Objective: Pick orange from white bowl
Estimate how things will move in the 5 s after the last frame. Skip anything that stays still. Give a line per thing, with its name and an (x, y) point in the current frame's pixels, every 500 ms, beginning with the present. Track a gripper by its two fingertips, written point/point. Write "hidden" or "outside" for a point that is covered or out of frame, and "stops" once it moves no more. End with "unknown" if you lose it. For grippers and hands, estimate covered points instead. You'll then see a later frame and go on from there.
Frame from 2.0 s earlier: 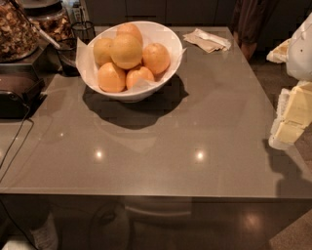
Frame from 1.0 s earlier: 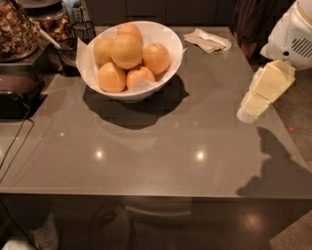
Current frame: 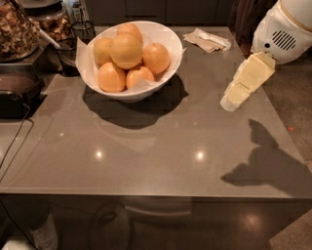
robot gripper with cream fingers: (226, 106)/(253, 47) (208, 93)/(240, 38) (199, 83)/(232, 30) (186, 79)/(220, 28) (166, 70)/(200, 22) (159, 67)/(192, 21) (154, 66)/(189, 23) (142, 67)/(178, 27) (137, 64)/(175, 26) (124, 57)/(162, 24) (114, 55)/(151, 22)

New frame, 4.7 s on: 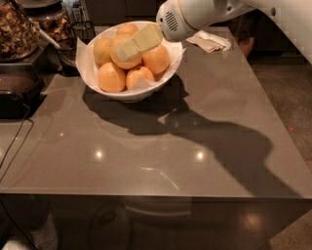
robot gripper with cream fingers: (121, 56)/(159, 23) (110, 55)/(147, 22) (107, 55)/(142, 21) (110, 55)/(143, 21) (111, 57)/(143, 24) (108, 59)/(140, 26) (104, 62)/(136, 28) (100, 64)/(131, 29) (102, 67)/(132, 32) (107, 68)/(134, 36) (112, 65)/(133, 40)

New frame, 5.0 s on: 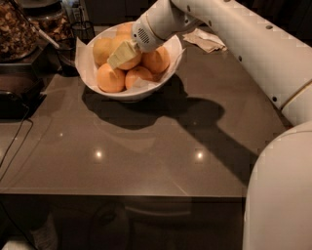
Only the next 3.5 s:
yellowish orange: (126, 52) (127, 47) (128, 43) (128, 39) (131, 38) (134, 38) (136, 40) (136, 41)
robot gripper with cream fingers: (112, 65)/(133, 40) (113, 60)/(135, 36) (114, 54)/(137, 32) (114, 51)/(138, 29) (116, 50)/(142, 28) (117, 50)/(146, 28) (118, 51)/(147, 30) (118, 53)/(148, 32)

